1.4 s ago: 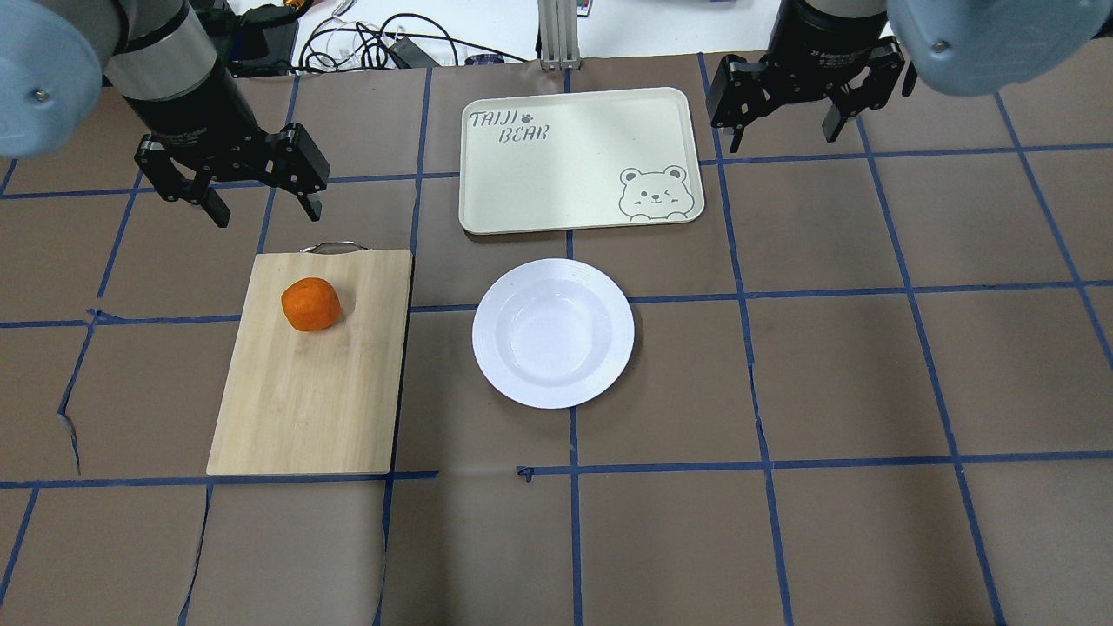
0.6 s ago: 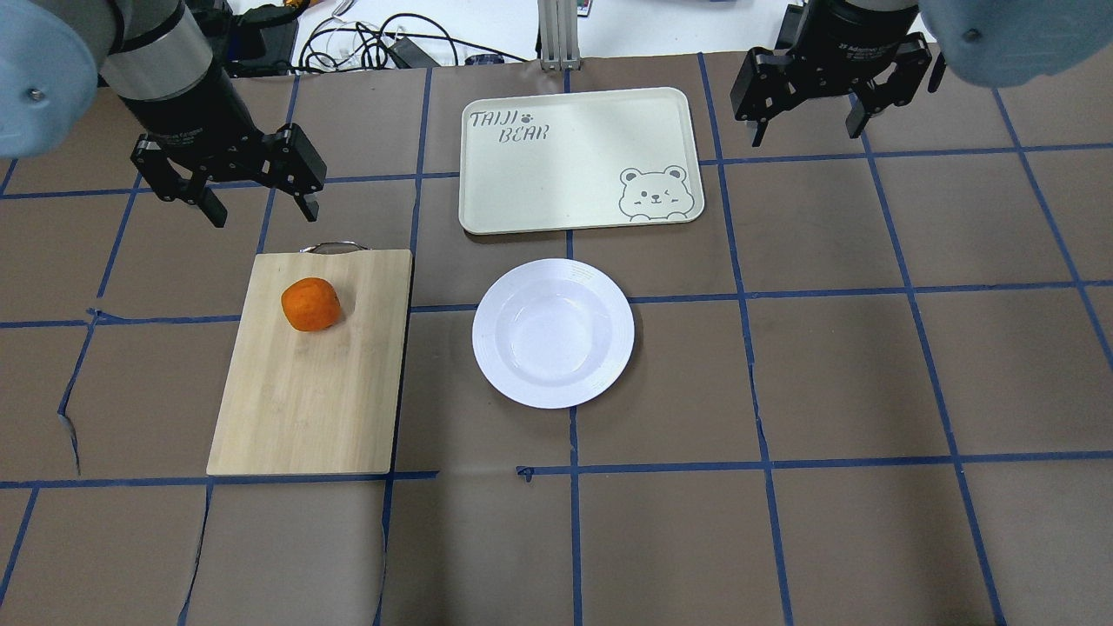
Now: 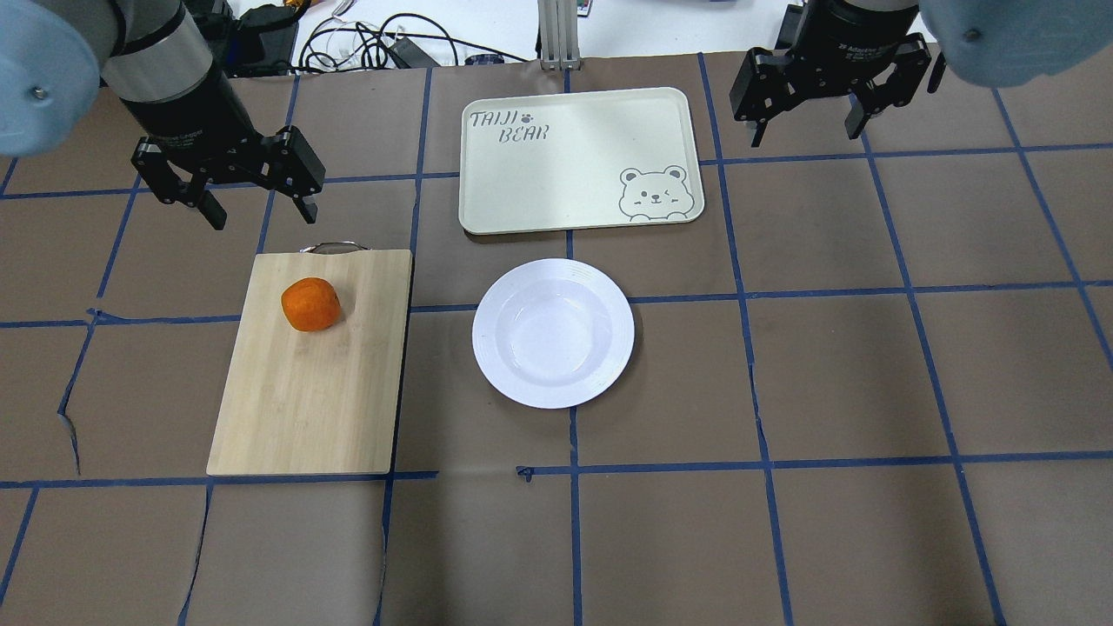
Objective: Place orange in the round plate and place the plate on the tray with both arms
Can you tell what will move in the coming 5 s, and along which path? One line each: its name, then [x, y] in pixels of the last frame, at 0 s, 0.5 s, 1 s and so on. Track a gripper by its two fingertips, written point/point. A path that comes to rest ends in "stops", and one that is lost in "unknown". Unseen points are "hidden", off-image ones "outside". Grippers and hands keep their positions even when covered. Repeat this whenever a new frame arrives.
orange: [311, 304] [311, 304] [311, 304] [311, 304] [311, 304] [311, 304] [311, 304] [311, 304] [310, 302] [336, 272] [409, 263]
robot's left gripper: [225, 224]/[309, 217] [224, 223]/[308, 217] [224, 221]/[308, 215] [225, 221]/[309, 214] [214, 220]/[295, 211] [224, 253]/[297, 243] [247, 287]/[314, 267] [269, 302]/[332, 281] [278, 310]/[337, 290] [286, 288]/[331, 270] [401, 259]/[445, 236]

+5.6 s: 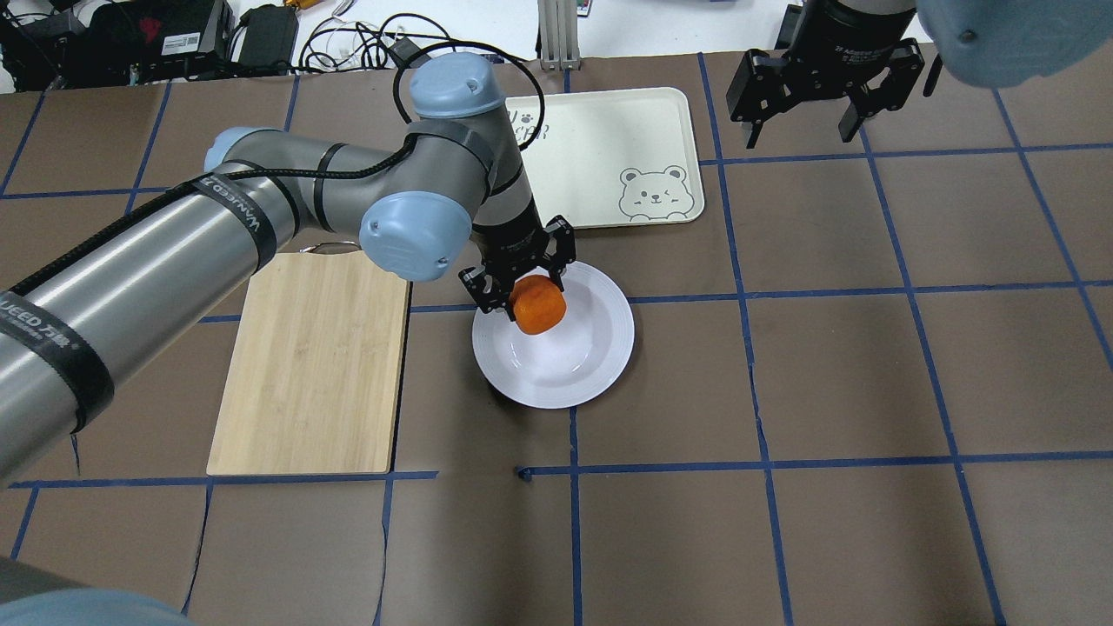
orange: [537, 304] [538, 346] [571, 323] [545, 323] [546, 323] [546, 323] [546, 323] [546, 323] [529, 297] [523, 244] [526, 170]
white round plate: [553, 332] [553, 332] [553, 332] [553, 332] [553, 332] [553, 332] [553, 332] [553, 332] [544, 310] [550, 255] [556, 176]
robot's left gripper: [512, 314]/[553, 288] [520, 310]/[573, 276] [416, 224]/[480, 198] [292, 200]/[358, 172] [254, 197]/[326, 174] [279, 218]/[354, 212] [258, 234]/[338, 229] [249, 236]/[330, 230] [247, 241]/[328, 236] stops
robot's right gripper: [751, 141]/[839, 136] [750, 143]/[837, 138] [712, 155]/[793, 158] [665, 203]/[734, 213] [632, 271]/[690, 281] [594, 305]/[648, 318] [585, 322]/[637, 335] [585, 331]/[624, 340] [593, 330]/[599, 332] [597, 270]/[601, 271] [603, 184]/[606, 186]

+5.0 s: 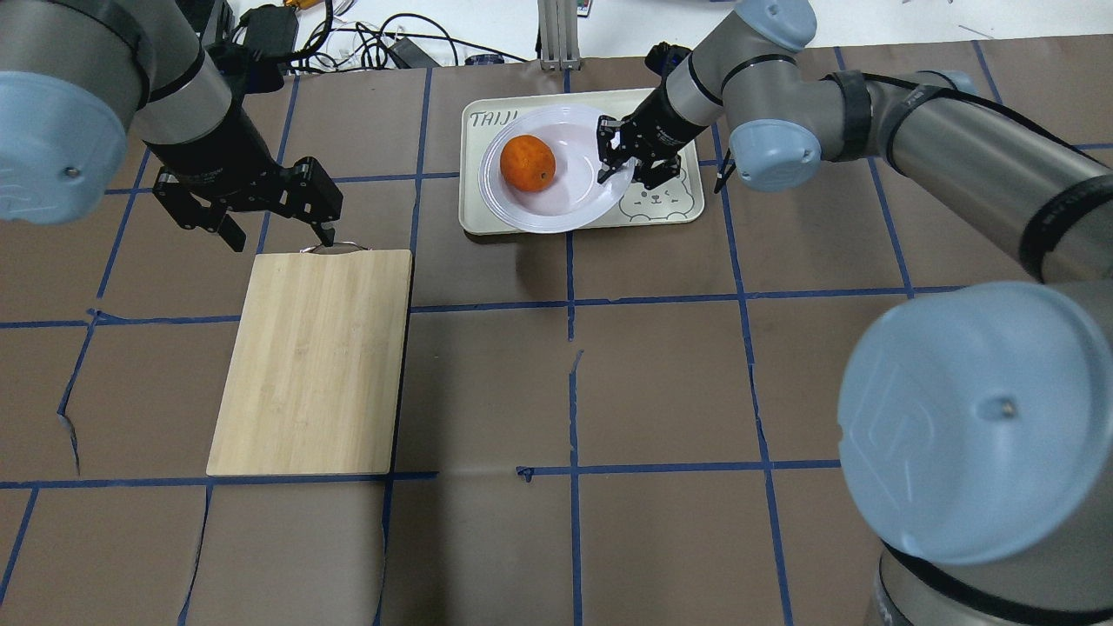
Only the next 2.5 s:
orange: [527, 163] [532, 142] [543, 148] [557, 146] [562, 138] [565, 132]
white round plate: [556, 169] [560, 145] stops
robot's right gripper: [602, 178]/[606, 180] [600, 150]/[603, 152] [604, 142]/[625, 153] [640, 106]/[696, 117] [695, 98]/[772, 98] [735, 170]/[826, 164]

